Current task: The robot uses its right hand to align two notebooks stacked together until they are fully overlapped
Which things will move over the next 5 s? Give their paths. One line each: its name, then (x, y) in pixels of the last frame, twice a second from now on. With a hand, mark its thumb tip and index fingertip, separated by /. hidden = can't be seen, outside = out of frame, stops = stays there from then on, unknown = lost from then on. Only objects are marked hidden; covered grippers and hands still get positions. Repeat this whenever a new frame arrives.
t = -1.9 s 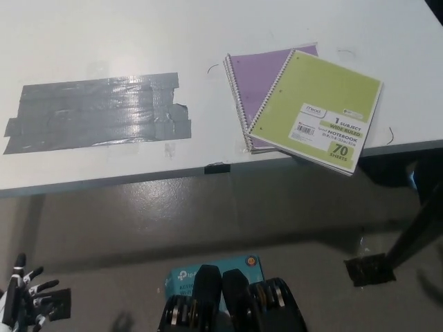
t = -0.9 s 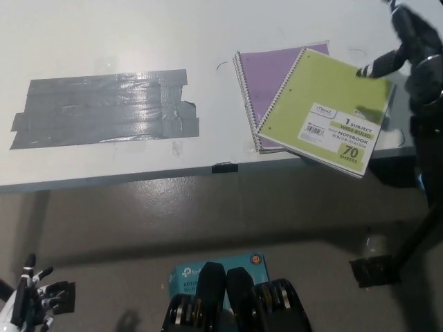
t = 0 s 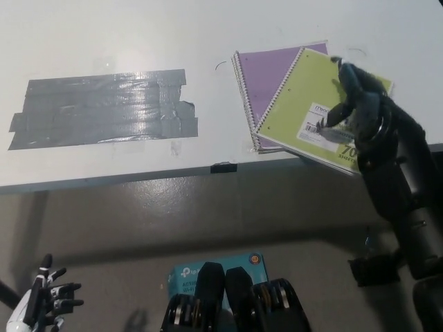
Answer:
green spiral notebook: (327, 109) (319, 103) (320, 99) (324, 100) (311, 104) (316, 109) stops
left robot hand: (48, 255)/(66, 270) (64, 252)/(78, 266) (72, 247)/(84, 258) (75, 244)/(87, 255) (78, 242)/(90, 252) (78, 242)/(90, 252) (78, 242)/(90, 251) (78, 243)/(91, 251) (78, 244)/(91, 253) (78, 247)/(91, 256) (80, 245)/(92, 253)
right robot hand: (318, 127)/(332, 59) (307, 129)/(320, 84) (304, 123)/(310, 98) (310, 124)/(309, 104) (305, 133)/(299, 113) (327, 143)/(311, 119) (325, 140)/(305, 115) (320, 130)/(297, 79) (322, 61)/(314, 17) (295, 112)/(314, 43) (300, 127)/(329, 72)

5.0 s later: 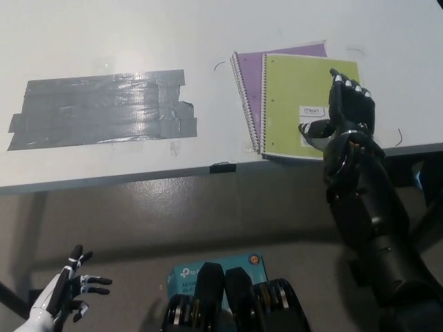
green spiral notebook: (315, 108) (313, 105) (320, 104) (317, 108) (314, 108) (312, 106) (309, 103) (304, 101) (302, 101) (307, 102) (309, 103)
left robot hand: (80, 246)/(92, 253) (82, 240)/(96, 247) (82, 239)/(96, 246) (84, 239)/(97, 246) (84, 239)/(97, 246) (85, 237)/(98, 243) (87, 235)/(100, 242) (90, 234)/(103, 240) (97, 233)/(109, 240) (101, 232)/(114, 237) (103, 230)/(115, 235)
right robot hand: (300, 127)/(331, 70) (301, 123)/(306, 97) (313, 123)/(314, 100) (311, 132)/(308, 107) (308, 133)/(301, 108) (307, 131)/(299, 107) (304, 126)/(296, 104) (295, 123)/(287, 102) (290, 125)/(280, 103) (293, 129)/(280, 106) (300, 133)/(281, 110)

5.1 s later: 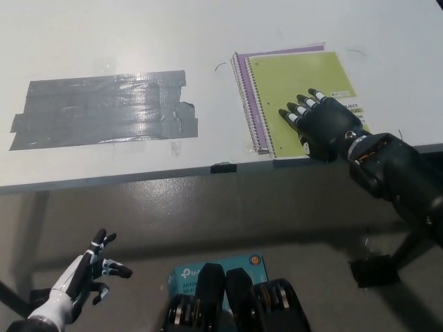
green spiral notebook: (308, 103) (306, 103) (312, 103) (314, 104) (317, 104) (322, 97) (319, 98) (313, 99) (305, 98) (299, 98) (299, 98)
left robot hand: (103, 230)/(116, 235) (104, 232)/(116, 237) (102, 234)/(115, 240) (102, 238)/(114, 243) (101, 240)/(113, 246) (107, 239)/(118, 244) (108, 236)/(120, 242) (110, 236)/(122, 241) (112, 235)/(123, 240) stops
right robot hand: (300, 135)/(280, 111) (300, 132)/(281, 108) (303, 128)/(289, 99) (316, 107)/(295, 40) (305, 129)/(308, 59) (320, 120)/(320, 91) (316, 122)/(313, 100) (308, 126)/(305, 104) (296, 125)/(295, 103) (287, 125)/(289, 102) (286, 125)/(288, 102)

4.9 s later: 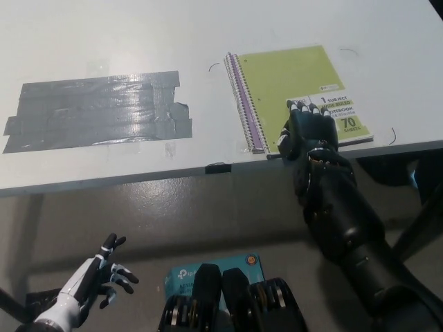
left robot hand: (113, 234)/(125, 239) (115, 233)/(127, 237) (118, 234)/(130, 238) (124, 234)/(136, 237) (128, 233)/(140, 235) (135, 231)/(147, 234) (140, 231)/(152, 233) (145, 230)/(156, 233) (149, 232)/(161, 234) (149, 232)/(161, 234) (147, 234)/(159, 237)
right robot hand: (287, 125)/(288, 102) (283, 125)/(287, 101) (281, 124)/(287, 101) (282, 123)/(287, 99) (282, 121)/(287, 97) (280, 122)/(285, 97) (278, 123)/(283, 98) (276, 123)/(280, 98) (267, 128)/(266, 100) stops

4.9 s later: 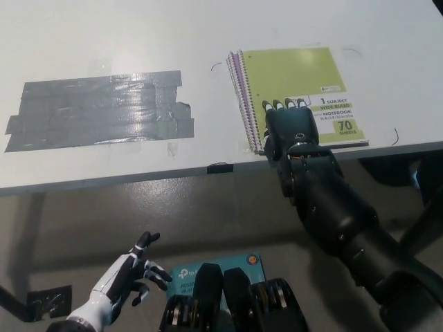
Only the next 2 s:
left robot hand: (147, 232)/(159, 235) (145, 243)/(156, 246) (136, 258)/(147, 261) (132, 261)/(143, 264) (127, 263)/(139, 267)
right robot hand: (267, 129)/(264, 102) (267, 127)/(264, 102) (261, 131)/(269, 79) (285, 113)/(293, 47) (323, 113)/(353, 55)

